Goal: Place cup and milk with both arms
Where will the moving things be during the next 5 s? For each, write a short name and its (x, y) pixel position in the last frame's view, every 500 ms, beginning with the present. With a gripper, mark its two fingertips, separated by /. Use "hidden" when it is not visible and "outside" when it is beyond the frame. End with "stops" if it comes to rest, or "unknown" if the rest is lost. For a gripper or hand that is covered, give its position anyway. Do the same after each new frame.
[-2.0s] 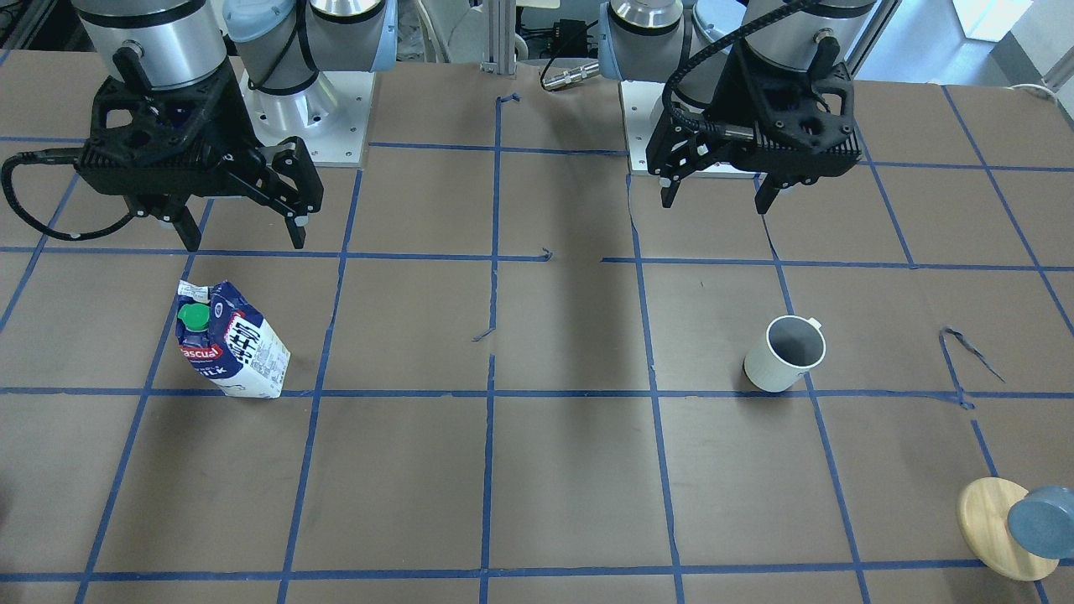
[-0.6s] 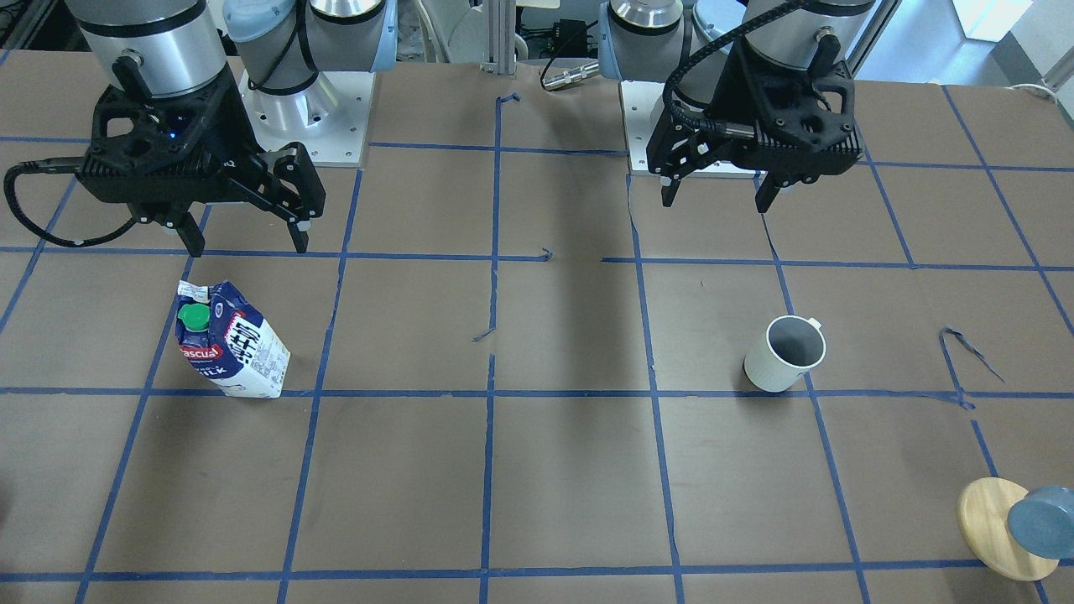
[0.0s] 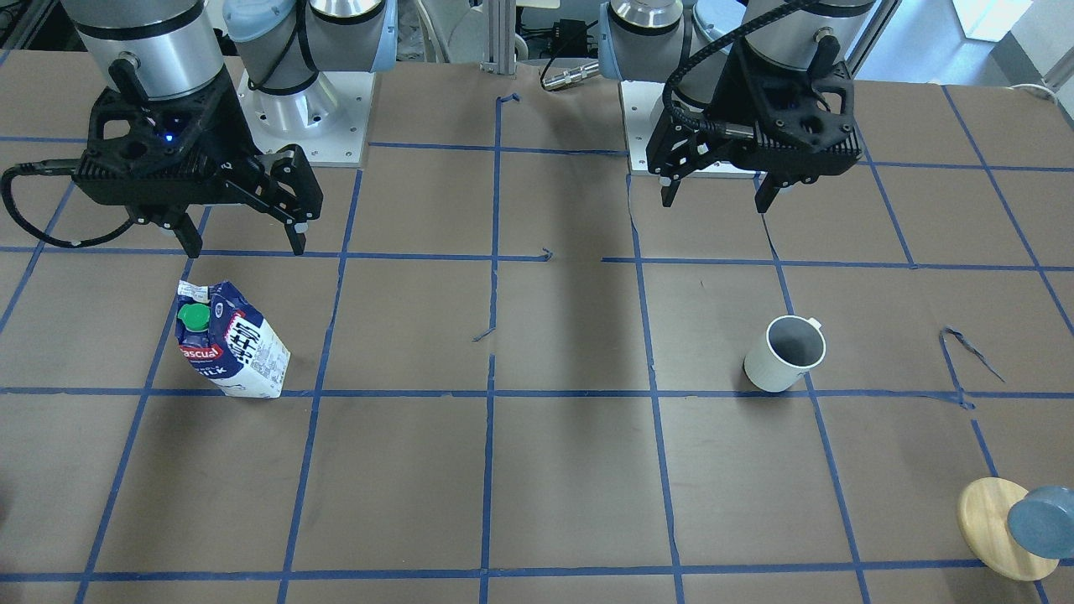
white mug: (784, 354) (784, 354) (784, 354) (784, 354) (784, 354) (781, 357) (692, 359) (580, 361) (524, 363) stops
robot's left gripper: (755, 206)/(669, 202) (760, 209)/(675, 204) (790, 249)/(717, 236) (790, 326)/(730, 313) (768, 337)/(743, 332) (762, 342)/(759, 341) (650, 349)/(647, 349) (521, 353)/(518, 354) (536, 353)/(510, 358) (666, 287)/(592, 290) (741, 194)/(659, 185)
robot's right gripper: (298, 249)/(203, 252) (297, 249)/(202, 252) (296, 250)/(201, 252) (295, 250)/(200, 253) (294, 251)/(200, 253) (295, 251)/(201, 253) (296, 251)/(201, 253) (295, 251)/(200, 253) (295, 254)/(201, 256) (242, 323)/(154, 322) (216, 349)/(140, 346)

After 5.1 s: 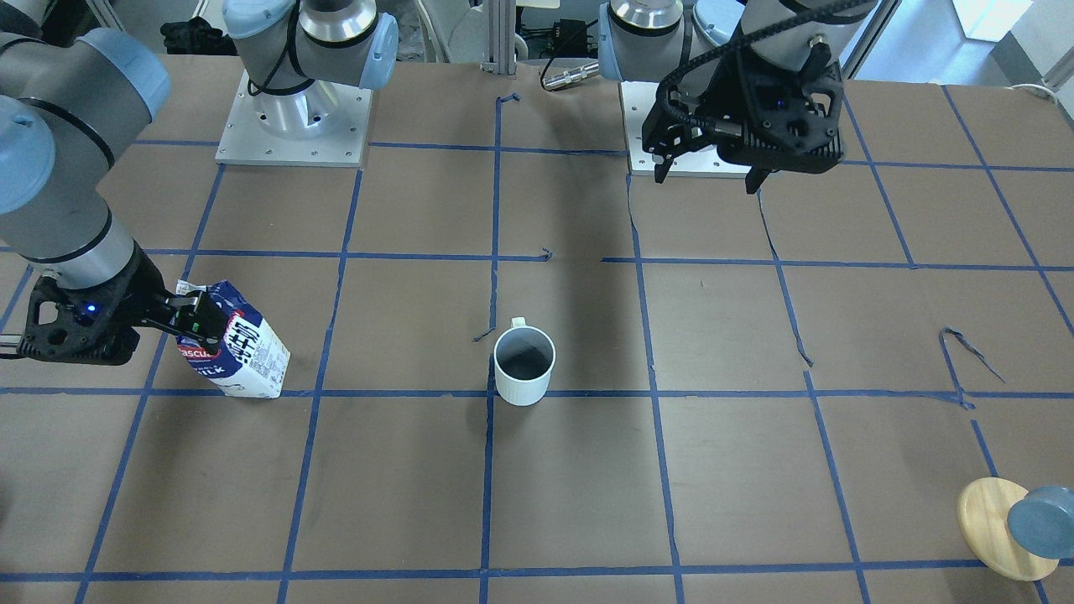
blue and white milk carton: (232, 342) (232, 345) (236, 347) (263, 348) (300, 349) (375, 352) (438, 355) (452, 361) stops
robot's right gripper: (215, 349)/(140, 345) (243, 342)/(171, 338) (260, 334)/(197, 333) (229, 334)/(204, 333) (292, 325)/(270, 328) (418, 326)/(397, 331) (440, 332)/(420, 337) (457, 344)/(439, 348) (464, 346)/(444, 350) (472, 343)/(445, 347) (491, 339)/(428, 347)

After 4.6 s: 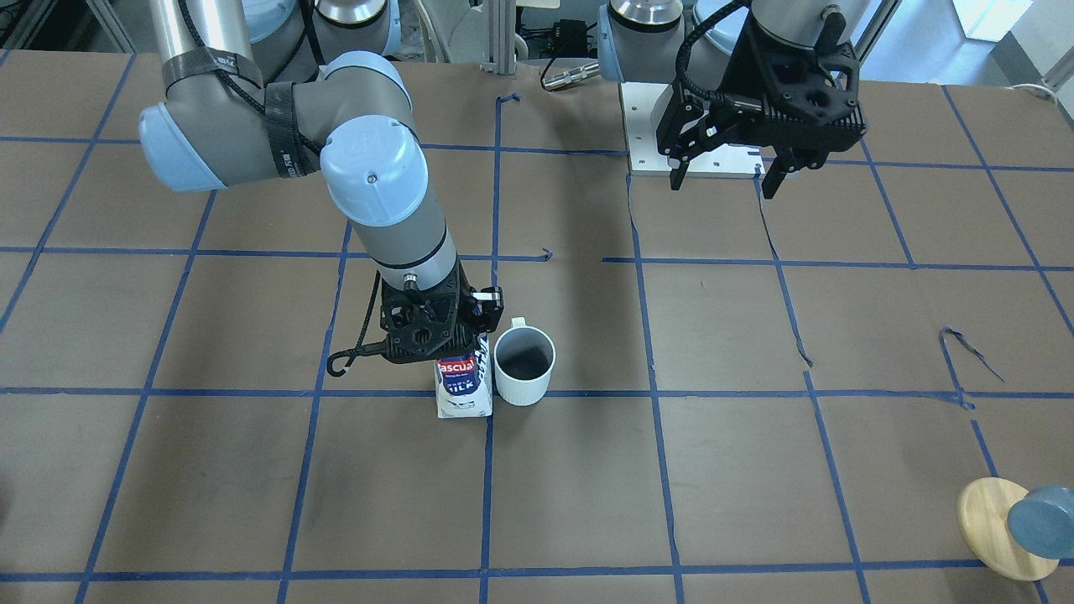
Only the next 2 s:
robot's right gripper: (475, 342)/(446, 347) (492, 341)/(423, 350) (397, 361)/(310, 368) (275, 292)/(175, 294) (281, 272)/(184, 274)

